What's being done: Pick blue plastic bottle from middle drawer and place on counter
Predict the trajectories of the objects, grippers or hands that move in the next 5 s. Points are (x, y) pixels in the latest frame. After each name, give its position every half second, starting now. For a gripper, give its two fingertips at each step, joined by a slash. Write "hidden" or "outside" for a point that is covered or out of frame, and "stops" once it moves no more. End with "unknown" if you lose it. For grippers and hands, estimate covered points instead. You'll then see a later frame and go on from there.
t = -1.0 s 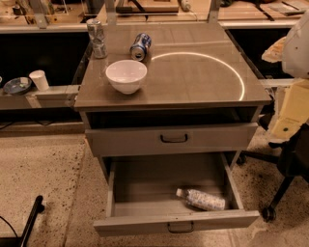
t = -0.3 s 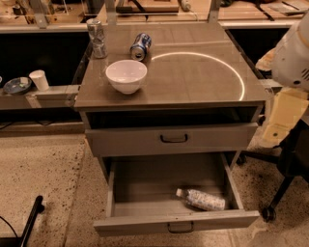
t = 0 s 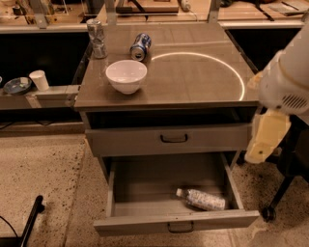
robot gripper: (249, 162)/(248, 85) (230, 191)/(233, 121) (219, 209)/(223, 142) (212, 205)/(215, 151) (204, 200)/(206, 160) (201, 203)/(204, 168) (198, 206)/(201, 176) (196, 207)/(200, 183) (196, 206)/(199, 186) (197, 203)/(199, 189) (197, 203)/(199, 187)

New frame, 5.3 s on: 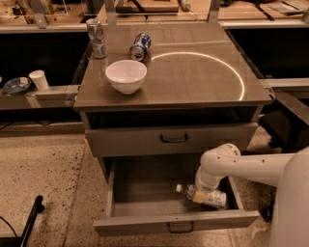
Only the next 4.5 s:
clear plastic bottle: (203, 195) (204, 187) (205, 179) (207, 173) (216, 157) (214, 122) (211, 86) (197, 83) (188, 80) (184, 78)
robot gripper: (197, 202)/(198, 186) (198, 195)/(197, 179) (199, 188)/(196, 171) (202, 183)/(197, 165) (211, 171)/(203, 149) (210, 135)/(198, 115) (209, 99)/(194, 81) (194, 92)/(185, 75) (188, 80)/(176, 46) (187, 70)/(170, 19)

